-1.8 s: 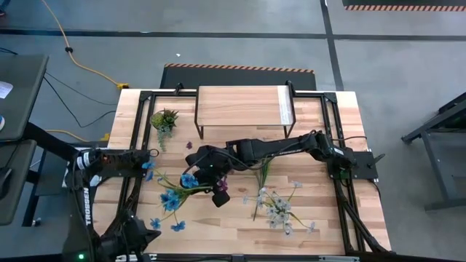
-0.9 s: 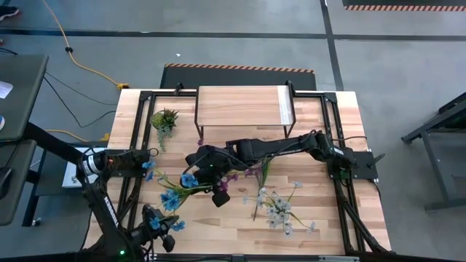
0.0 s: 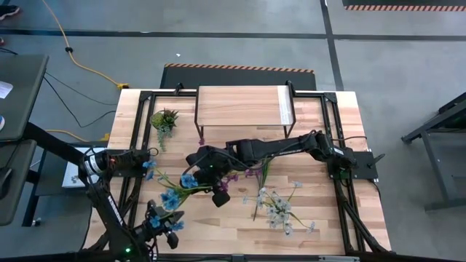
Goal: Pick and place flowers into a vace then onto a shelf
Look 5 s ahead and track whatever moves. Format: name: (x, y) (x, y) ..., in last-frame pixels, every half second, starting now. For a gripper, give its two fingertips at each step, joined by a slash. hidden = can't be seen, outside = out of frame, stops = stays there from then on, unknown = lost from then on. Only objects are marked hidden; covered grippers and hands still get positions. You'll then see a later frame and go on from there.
robot's left gripper: (183, 211)/(184, 213) (186, 208)/(187, 210) (187, 208)/(188, 210) (185, 209)/(187, 210) (188, 206)/(190, 208) (196, 198)/(197, 200) (199, 195)/(201, 197) (200, 184)/(207, 191) (202, 181)/(209, 187) (204, 184)/(206, 187) (204, 185)/(206, 186)

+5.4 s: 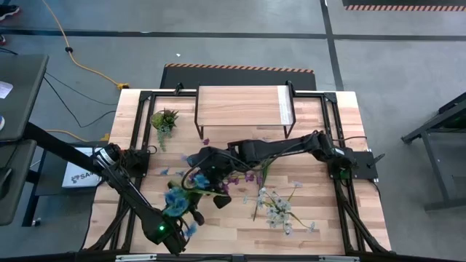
blue flower bunch: (187, 193) (181, 194) (175, 191) (174, 191) (173, 191) (174, 188) (175, 187) (177, 186) (180, 185) (184, 184) (192, 182)
purple flower bunch: (229, 170) (229, 173) (230, 179) (226, 181) (223, 183) (221, 183) stops
robot's right gripper: (193, 198)/(191, 195) (195, 198)/(191, 191) (196, 196)/(192, 189) (196, 197)/(192, 190) (195, 197)/(191, 190) (195, 195)/(191, 187) (202, 196)/(199, 188) (204, 199)/(200, 191) stops

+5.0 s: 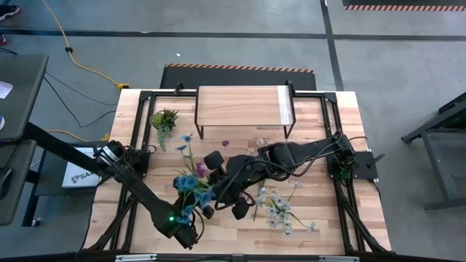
robot's left gripper: (209, 182)/(210, 184) (208, 183)/(210, 185) (205, 181)/(212, 187) (202, 183)/(210, 190) (193, 194)/(200, 202) (183, 208)/(190, 216) (187, 212)/(193, 220) (203, 230)/(208, 239) (216, 243)/(222, 251) (216, 240)/(222, 248) (214, 237)/(220, 245)
robot's right gripper: (205, 199)/(201, 192) (205, 199)/(201, 192) (205, 199)/(201, 192) (205, 199)/(201, 192) (205, 199)/(201, 192) (204, 194)/(200, 187) (238, 149)/(238, 140) (274, 132)/(275, 123) (281, 139)/(280, 131) (289, 136)/(289, 128) (288, 159)/(288, 153)

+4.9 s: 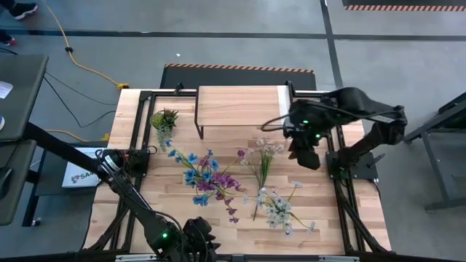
robot's right gripper: (288, 158)/(288, 151) (289, 156)/(287, 151) (289, 163)/(286, 158) (278, 169)/(274, 164) (276, 177)/(271, 173) (274, 182)/(269, 178) (268, 184)/(264, 179) (267, 187)/(263, 183) (266, 188)/(261, 184) (265, 187)/(258, 181) (265, 184)/(258, 178)

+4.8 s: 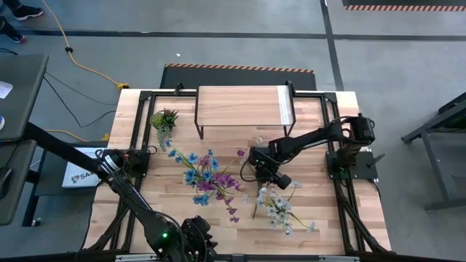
white flower bunch with long stem: (262, 168) (261, 167) (261, 167) (272, 173) (272, 172) (270, 168) (272, 160) (279, 147) (288, 133) (296, 125) (304, 117)
robot's right gripper: (265, 185)/(259, 179) (264, 183)/(258, 178) (263, 183)/(260, 180) (262, 181)/(262, 181) (263, 176)/(263, 176) (263, 178)/(263, 178) (271, 171)/(271, 171) (276, 158)/(276, 158) (284, 141)/(284, 141) (290, 134)/(290, 134) (296, 123)/(296, 123)

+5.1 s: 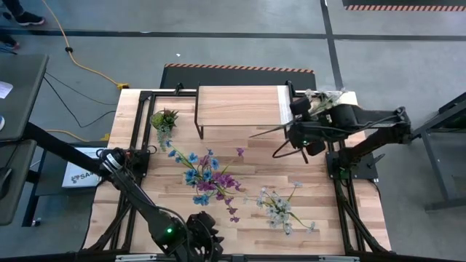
white flower bunch with long stem: (306, 115) (299, 123) (294, 134) (290, 138) (289, 139) (289, 140) (289, 140) (287, 140) (285, 139) stops
robot's left gripper: (217, 232)/(224, 240) (226, 236)/(232, 245) (232, 225)/(238, 237) (237, 191)/(243, 205) (246, 176)/(251, 189) (246, 164)/(251, 175) (245, 157)/(250, 166) (247, 155)/(252, 164) (247, 156)/(252, 165) (249, 155)/(253, 165) (250, 159)/(254, 169)
robot's right gripper: (295, 123)/(295, 123) (285, 131)/(285, 131) (282, 151)/(282, 151) (278, 155)/(278, 155) (277, 153)/(277, 153) (277, 155)/(277, 155) (277, 157)/(277, 157) (275, 158)/(275, 158) (273, 156)/(273, 156) stops

